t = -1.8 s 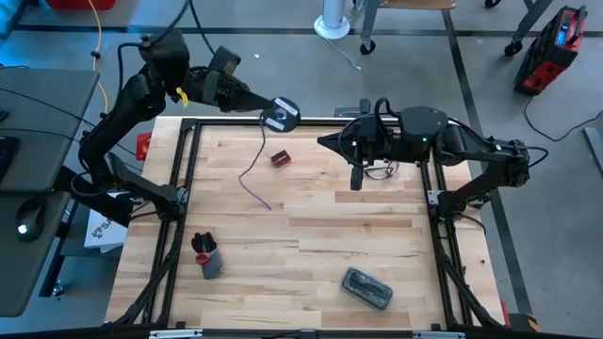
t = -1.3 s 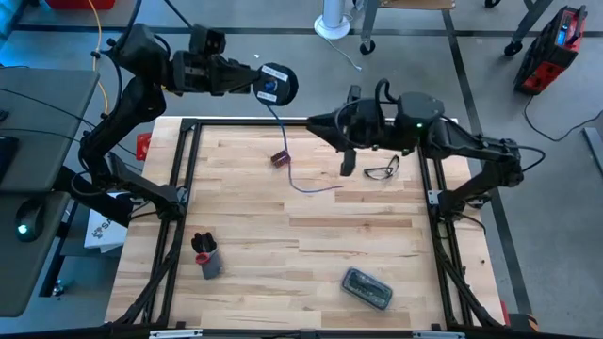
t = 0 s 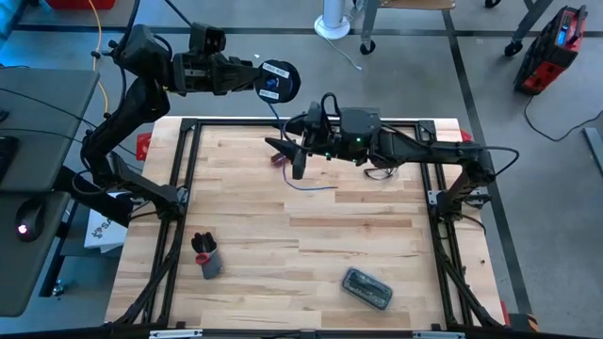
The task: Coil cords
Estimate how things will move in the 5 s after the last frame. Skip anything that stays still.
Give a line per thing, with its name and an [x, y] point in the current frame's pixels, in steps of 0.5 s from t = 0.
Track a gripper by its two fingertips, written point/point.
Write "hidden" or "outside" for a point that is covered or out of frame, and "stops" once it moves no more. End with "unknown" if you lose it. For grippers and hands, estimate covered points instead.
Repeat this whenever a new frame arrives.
black wire spool with white labels: [278, 82] [278, 83] [278, 83] [278, 83] [278, 83] [278, 82] [278, 80] [271, 92] [257, 107] [269, 153] [268, 169]
blue cord: [285, 168] [273, 163] [268, 162] [273, 163] [269, 161] [278, 160] [294, 161] [309, 156] [318, 155] [324, 169] [315, 194]
robot's left gripper: [262, 73]/[262, 73] [262, 73]/[262, 73] [262, 73]/[262, 73] [262, 73]/[262, 73] [262, 73]/[262, 73] [264, 71]/[264, 71] [264, 56]/[264, 56] [260, 83]/[260, 83] [248, 98]/[248, 98] [262, 142]/[262, 142] [284, 165]/[284, 165]
robot's right gripper: [267, 138]/[272, 125] [268, 136]/[271, 127] [266, 136]/[269, 128] [267, 138]/[269, 132] [267, 135]/[268, 134] [278, 145]/[278, 145] [296, 156]/[296, 156] [309, 156]/[309, 156] [316, 153]/[316, 153] [316, 148]/[316, 148] [315, 144]/[315, 144]

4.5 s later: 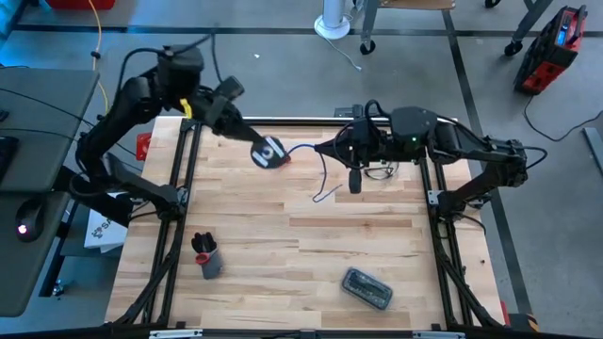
black wire spool with white labels: [269, 153] [268, 169] [266, 186] [268, 195] [275, 163] [277, 149] [276, 146] [276, 144] [275, 142] [276, 182] [301, 186]
blue cord: [324, 169] [315, 194] [307, 218] [301, 235] [320, 210] [321, 192] [320, 187] [321, 186] [321, 185] [318, 174] [314, 158]
robot's left gripper: [262, 142]/[262, 142] [284, 165]/[284, 165] [287, 178]/[287, 178] [271, 179]/[271, 179] [277, 150]/[277, 150] [277, 132]/[277, 132] [277, 124]/[277, 124] [276, 124]/[276, 124] [275, 128]/[275, 128] [279, 164]/[279, 164] [303, 170]/[303, 170]
robot's right gripper: [316, 148]/[316, 148] [315, 144]/[315, 144] [318, 143]/[318, 143] [324, 169]/[324, 169] [313, 170]/[311, 157] [334, 167]/[331, 152] [317, 176]/[317, 163] [317, 177]/[317, 169] [317, 175]/[317, 174] [316, 158]/[316, 158] [313, 149]/[313, 149]

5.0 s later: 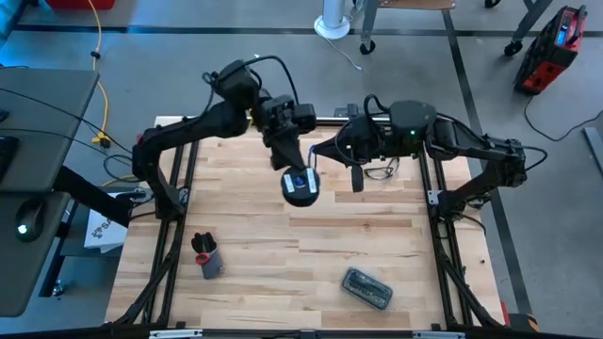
black wire spool with white labels: [301, 186] [315, 166] [330, 146] [335, 128] [333, 99] [326, 87] [311, 100] [297, 114] [288, 138] [296, 171] [306, 182]
blue cord: [314, 158] [311, 156] [309, 155] [308, 157] [312, 159] [316, 162] [320, 166] [325, 170] [328, 177] [333, 181] [334, 191]
robot's left gripper: [303, 170]/[303, 170] [319, 140]/[319, 140] [322, 118]/[322, 118] [326, 111]/[326, 111] [316, 85]/[316, 85] [309, 64]/[309, 64] [295, 63]/[295, 63] [286, 85]/[286, 85] [281, 127]/[281, 127] [289, 163]/[289, 163] [304, 168]/[304, 168]
robot's right gripper: [313, 149]/[313, 149] [312, 145]/[312, 145] [312, 134]/[312, 134] [312, 133]/[312, 133] [313, 140]/[313, 140] [313, 146]/[313, 146] [316, 153]/[316, 152] [324, 155]/[324, 155] stops

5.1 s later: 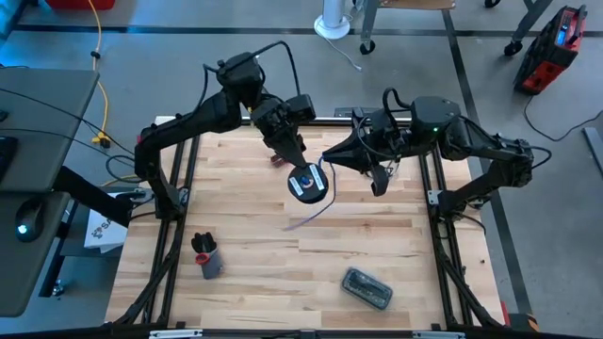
black wire spool with white labels: [308, 183] [319, 153] [325, 128] [320, 119] [320, 115] [326, 102] [325, 82] [312, 85] [308, 91] [300, 112] [297, 139]
blue cord: [334, 193] [334, 189] [337, 180] [346, 165] [354, 169] [362, 151] [364, 159] [353, 153] [352, 158] [355, 162] [355, 157]
robot's left gripper: [304, 170]/[304, 170] [313, 156]/[313, 156] [312, 109]/[312, 109] [302, 125]/[302, 125] [306, 110]/[306, 110] [316, 90]/[316, 90] [314, 66]/[314, 66] [298, 76]/[298, 76] [295, 81]/[295, 81] [291, 101]/[291, 101] [288, 131]/[288, 131]
robot's right gripper: [324, 157]/[323, 154] [317, 157]/[316, 150] [316, 155]/[315, 148] [316, 146]/[316, 139] [324, 156]/[322, 149] [328, 165]/[325, 158] [339, 157]/[335, 151] [337, 153]/[334, 147] [334, 145]/[333, 144] [336, 148]/[335, 147] [337, 138]/[337, 138]

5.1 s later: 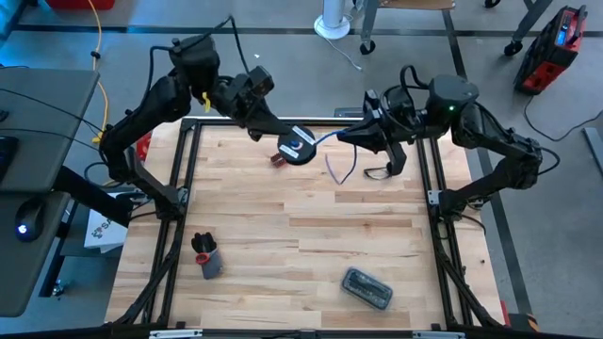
black wire spool with white labels: [297, 145] [323, 155] [329, 143] [330, 133] [325, 113] [319, 77] [305, 61] [292, 63] [290, 62] [287, 63] [281, 69]
blue cord: [355, 155] [353, 159] [341, 165] [322, 166] [322, 170] [324, 155] [316, 142] [317, 146] [316, 141] [315, 140] [312, 138]
robot's left gripper: [289, 135]/[289, 135] [315, 141]/[315, 141] [323, 131]/[323, 131] [319, 120]/[319, 120] [316, 104]/[316, 104] [308, 67]/[308, 67] [288, 49]/[288, 49] [276, 53]/[276, 53] [268, 51]/[268, 51] [270, 53]/[270, 53] [264, 60]/[264, 60]
robot's right gripper: [337, 136]/[337, 136] [336, 133]/[336, 133] [324, 136]/[324, 136] [307, 134]/[307, 133] [300, 136]/[297, 126] [299, 134]/[297, 124] [298, 136]/[297, 127] [298, 136]/[297, 127] [297, 129]/[297, 129] [298, 132]/[297, 127] [297, 131]/[297, 124]

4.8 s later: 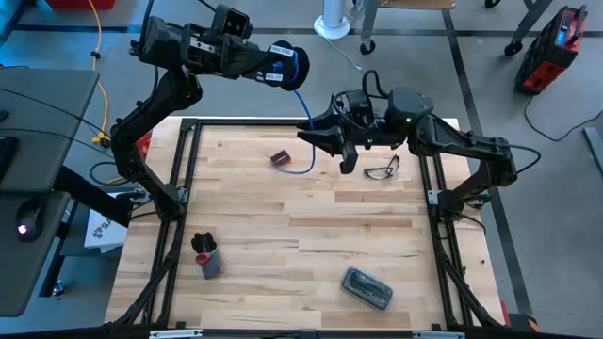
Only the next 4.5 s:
black wire spool with white labels: [285, 66] [274, 73] [274, 75] [285, 89] [299, 112] [316, 146] [325, 167] [325, 150] [324, 132] [326, 123]
blue cord: [314, 142] [309, 131] [307, 126] [310, 118] [315, 114] [318, 121] [312, 131] [315, 139] [317, 147] [319, 148]
robot's left gripper: [270, 56]/[270, 56] [259, 62]/[259, 62] [257, 65]/[257, 65] [257, 67]/[257, 67] [284, 99]/[284, 99] [307, 137]/[307, 137] [323, 155]/[323, 155] [326, 144]/[326, 144] [313, 123]/[313, 123] [313, 111]/[313, 111]
robot's right gripper: [298, 134]/[297, 126] [298, 127]/[297, 120] [298, 124]/[298, 118] [299, 117]/[299, 117] [299, 119]/[299, 119] [299, 126]/[299, 126] [301, 132]/[301, 132] [304, 142]/[304, 142] [307, 139]/[307, 139] [308, 138]/[308, 138]

